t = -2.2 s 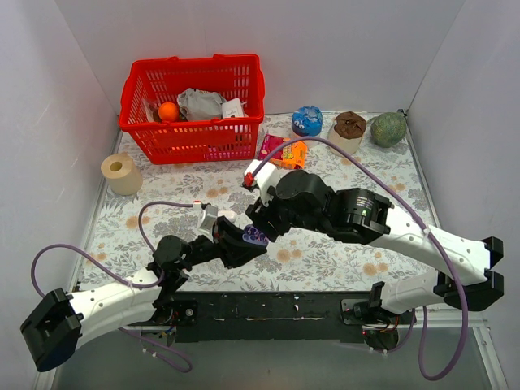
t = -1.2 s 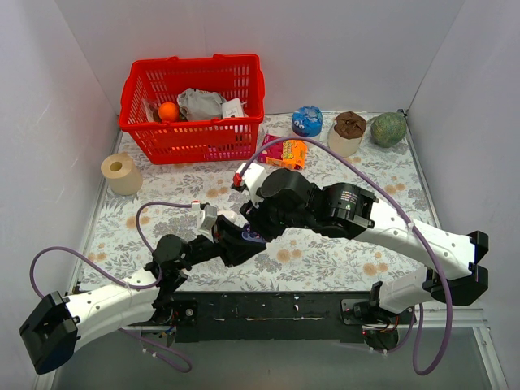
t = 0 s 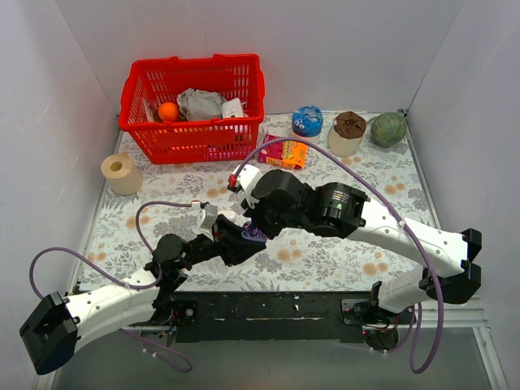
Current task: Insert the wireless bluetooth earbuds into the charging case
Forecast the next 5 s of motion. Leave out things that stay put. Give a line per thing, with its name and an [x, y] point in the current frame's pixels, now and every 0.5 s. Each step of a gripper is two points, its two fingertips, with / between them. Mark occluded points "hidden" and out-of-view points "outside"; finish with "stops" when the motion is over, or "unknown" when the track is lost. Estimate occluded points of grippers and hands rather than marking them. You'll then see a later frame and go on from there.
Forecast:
purple charging case: [254, 232] [253, 228] [246, 200] [241, 174] [234, 179] [234, 189] [245, 187] [256, 201] [262, 230] [263, 244] [268, 245]
shiny purple earbud: [250, 228] [257, 228] [254, 208] [250, 177] [248, 180] [245, 187] [241, 182] [248, 184] [262, 210] [260, 228] [253, 224]
robot's left gripper: [264, 237]/[266, 244] [262, 232]/[264, 240] [255, 202]/[261, 208] [248, 172]/[256, 178] [242, 176]/[250, 182] [243, 188]/[250, 193] [252, 183]/[259, 190] [265, 195]/[269, 205] [270, 236]/[268, 244] [273, 259]/[268, 263] [272, 258]/[267, 262]
robot's right gripper: [253, 223]/[253, 223] [255, 220]/[255, 220] [257, 204]/[257, 204] [254, 171]/[254, 171] [253, 175]/[253, 175] [249, 182]/[249, 182] [248, 178]/[248, 178] [261, 178]/[261, 178] [258, 210]/[258, 210] [263, 218]/[263, 218] [254, 223]/[254, 223]

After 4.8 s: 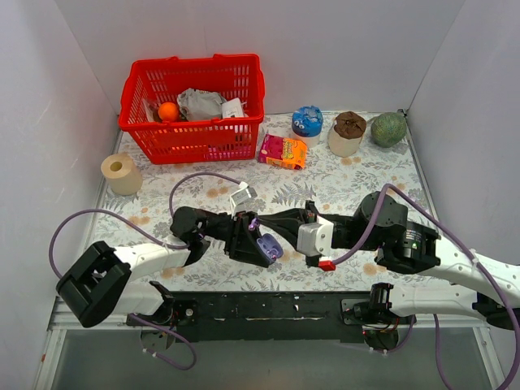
purple charging case: [270, 247] [265, 242] [262, 239] [260, 240] [257, 241] [257, 242] [259, 241] [262, 236] [259, 224] [254, 210] [255, 215]
shiny purple earbud: [253, 223] [253, 225] [256, 238] [254, 241] [253, 239] [255, 237] [256, 236] [259, 231] [255, 221] [249, 210] [250, 215]
robot's left gripper: [273, 260]/[269, 263] [271, 255]/[265, 260] [270, 251]/[264, 256] [268, 252]/[262, 257] [266, 253]/[260, 259] [266, 253]/[260, 259] [267, 253]/[261, 259] [269, 250]/[264, 255] [265, 233]/[262, 240] [264, 215]/[264, 222] [260, 223]/[263, 228]
robot's right gripper: [256, 219]/[256, 219] [255, 221]/[255, 221] [260, 237]/[260, 237] [258, 240]/[258, 240] [255, 238]/[255, 238] [257, 230]/[257, 230] [260, 230]/[260, 223] [273, 214]/[275, 206] [270, 156]/[279, 149] [263, 183]/[283, 167] [279, 193]/[289, 184]

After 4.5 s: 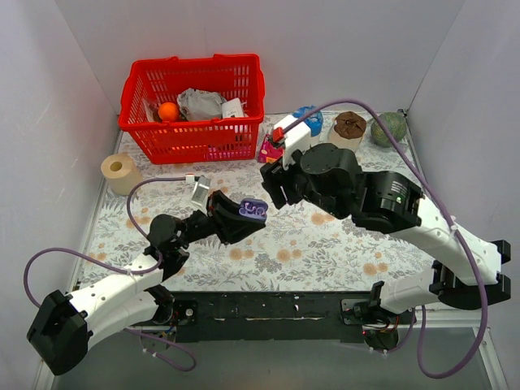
purple charging case: [253, 210] [255, 215] [256, 220] [254, 221] [252, 222] [252, 222] [252, 223] [252, 224] [250, 227] hidden hidden
shiny purple earbud: [249, 210] [250, 215] [252, 220] [249, 221] [247, 222] [246, 222] [246, 223] [246, 224] [244, 224] hidden hidden
robot's left gripper: [264, 215]/[264, 222] [261, 223]/[263, 228] [265, 228]/[266, 233] [264, 228]/[265, 234] [263, 229]/[264, 234] [263, 229]/[264, 235] [262, 230]/[264, 235] [262, 230]/[263, 235] [260, 230]/[261, 237] [257, 223]/[259, 231] [255, 222]/[257, 231]
robot's right gripper: [263, 183]/[283, 167] [279, 193]/[289, 182] [260, 219]/[267, 207] [254, 226]/[260, 215] [251, 226]/[256, 218] [249, 224]/[253, 217] [251, 221]/[254, 216] [252, 219]/[252, 219] [247, 216]/[247, 216] [246, 228]/[246, 228] [242, 222]/[242, 222]

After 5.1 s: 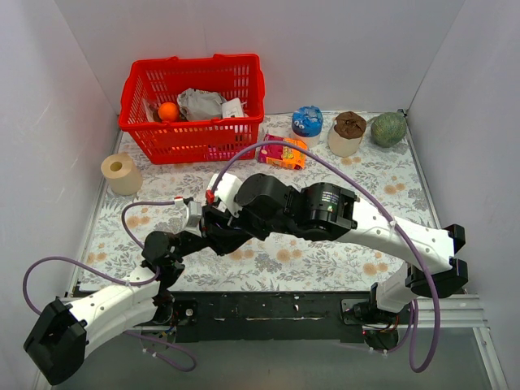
robot's left gripper: [255, 222]/[257, 231] [254, 222]/[256, 231] [254, 223]/[256, 232] [254, 223]/[256, 232] [255, 226]/[256, 235] [255, 227]/[256, 237] [255, 228]/[256, 237] [256, 231]/[257, 241] [256, 235]/[257, 245] stops
robot's right gripper: [242, 221]/[242, 221] [239, 221]/[239, 221] [238, 224]/[238, 224] [239, 223]/[239, 223] [240, 227]/[240, 227] [242, 229]/[242, 229] [242, 234]/[242, 234] [242, 234]/[242, 234] [244, 237]/[244, 237] stops

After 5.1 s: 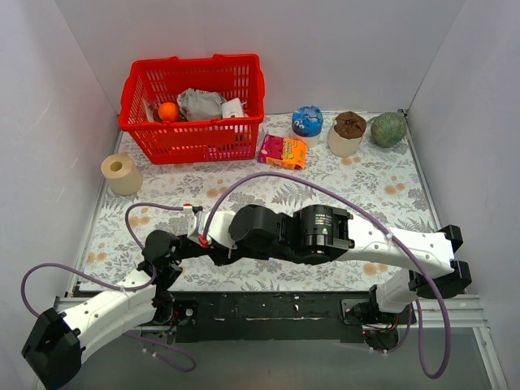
robot's right gripper: [244, 239]/[244, 239] [243, 239]/[243, 239] [241, 237]/[241, 237] [240, 236]/[241, 234] [238, 237]/[240, 229] [238, 234]/[240, 226] [247, 225]/[247, 225] [244, 230]/[244, 230] [243, 229]/[243, 229] [239, 222]/[239, 222] [235, 225]/[235, 225]

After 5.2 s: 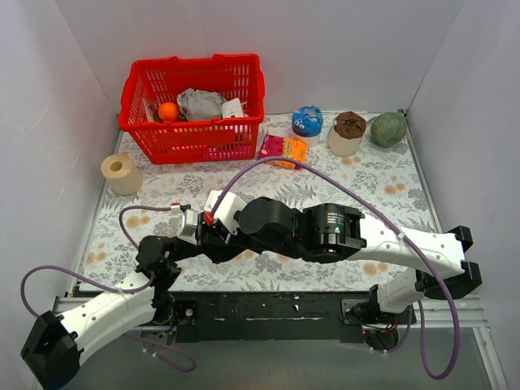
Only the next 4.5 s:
purple charging case: hidden [239, 230] [240, 233] [240, 237] [240, 237] [242, 238] [242, 240] [241, 241] [268, 214] hidden
robot's left gripper: [254, 231]/[255, 242] [251, 230]/[252, 241] [253, 235]/[254, 245] [254, 238]/[254, 249] [255, 240]/[254, 251] [254, 240]/[253, 250] [254, 240]/[254, 251] [254, 239]/[254, 249] [271, 220]/[276, 221] [275, 218]/[281, 217]
robot's right gripper: [236, 228]/[236, 228] [252, 218]/[252, 218] [251, 239]/[252, 235] [250, 241]/[251, 237] [247, 243]/[250, 236] [267, 196]/[267, 196] [251, 221]/[251, 221] [247, 228]/[247, 228] [289, 220]/[289, 220] [293, 223]/[293, 223]

